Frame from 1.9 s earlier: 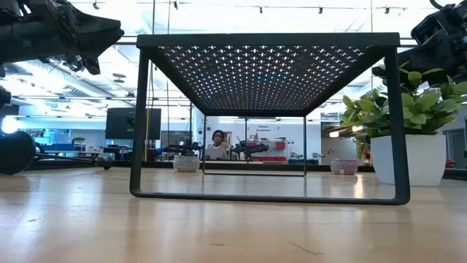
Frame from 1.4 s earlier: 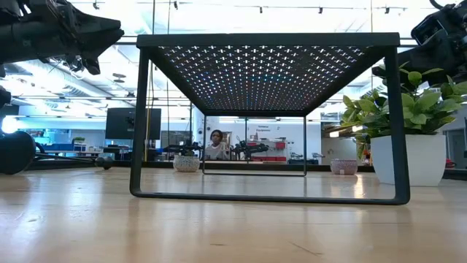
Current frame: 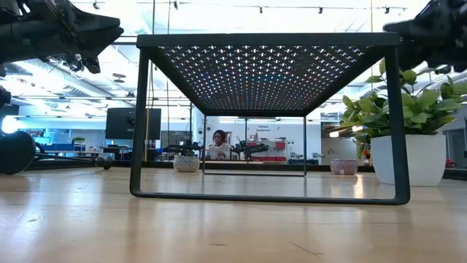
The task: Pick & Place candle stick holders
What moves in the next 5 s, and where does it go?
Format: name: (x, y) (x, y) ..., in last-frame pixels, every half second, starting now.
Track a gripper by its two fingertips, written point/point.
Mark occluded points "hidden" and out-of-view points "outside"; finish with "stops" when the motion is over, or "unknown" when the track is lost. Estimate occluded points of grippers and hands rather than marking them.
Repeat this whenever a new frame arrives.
robot's left gripper: (123, 29)/(120, 21) (123, 29)/(120, 21) (124, 30)/(120, 22) (124, 30)/(120, 22) (124, 30)/(119, 21) (117, 21)/(111, 11) (113, 16)/(105, 5) stops
robot's right gripper: (384, 23)/(375, 35) outside outside outside outside outside outside outside outside outside outside

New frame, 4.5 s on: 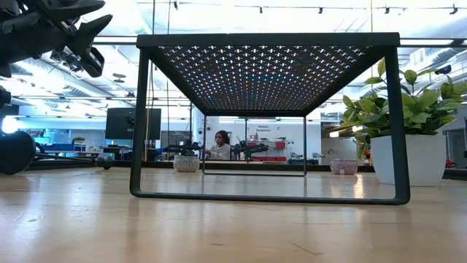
black candlestick holder: hidden hidden hidden hidden (284, 9) (287, 22) (290, 36) (288, 40) stops
robot's right gripper: outside outside outside outside (276, 1)/(276, 1) (282, 32)/(282, 32) (277, 51)/(277, 51) (276, 58)/(277, 59) (271, 51)/(277, 58) (271, 53)/(281, 61) (284, 54)/(294, 62)

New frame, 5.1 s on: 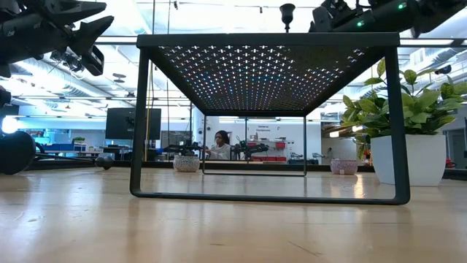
robot's right gripper: (289, 55)/(299, 63) (309, 75)/(323, 80) (314, 91)/(328, 97) (306, 84)/(317, 89) (308, 88)/(319, 94) (315, 100)/(328, 107) (317, 104)/(335, 114) (319, 108)/(339, 117) (331, 108)/(354, 115) (339, 137)/(364, 135) (338, 154)/(361, 151)

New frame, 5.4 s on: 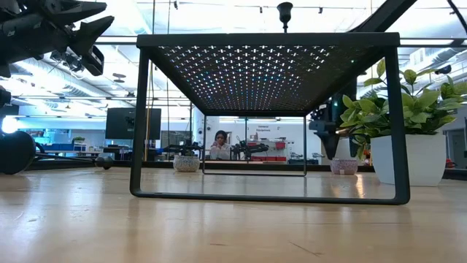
pink patterned candle holder: (344, 167) (343, 167) (343, 167) (342, 167) (342, 167) (342, 167) (343, 167) (346, 167) (354, 167) (359, 167) (360, 167)
robot's right gripper: (335, 162)/(359, 159) (334, 169)/(357, 165) (335, 169)/(356, 165) (330, 168)/(353, 166) (335, 169)/(358, 165) (341, 177)/(364, 172) (333, 175)/(353, 171) (336, 174)/(352, 171) (341, 175)/(353, 173) (338, 175)/(350, 175) (348, 178)/(371, 176)

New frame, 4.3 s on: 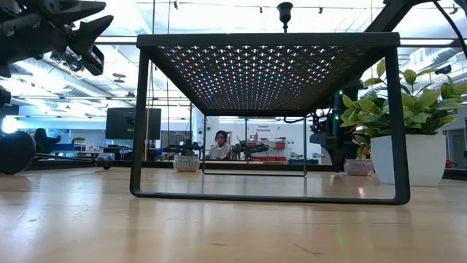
pink patterned candle holder: (358, 167) (360, 167) (361, 167) (360, 167) (362, 165) (367, 158) hidden hidden hidden hidden hidden
robot's right gripper: (342, 175)/(351, 174) (342, 177)/(362, 176) (354, 180)/(377, 177) (352, 181)/(375, 177) (356, 180)/(372, 178) (360, 176)/(376, 173) (358, 136)/(373, 137) (359, 96)/(370, 99) (378, 87)/(384, 91) (407, 66)/(413, 74) (455, 35)/(459, 48)

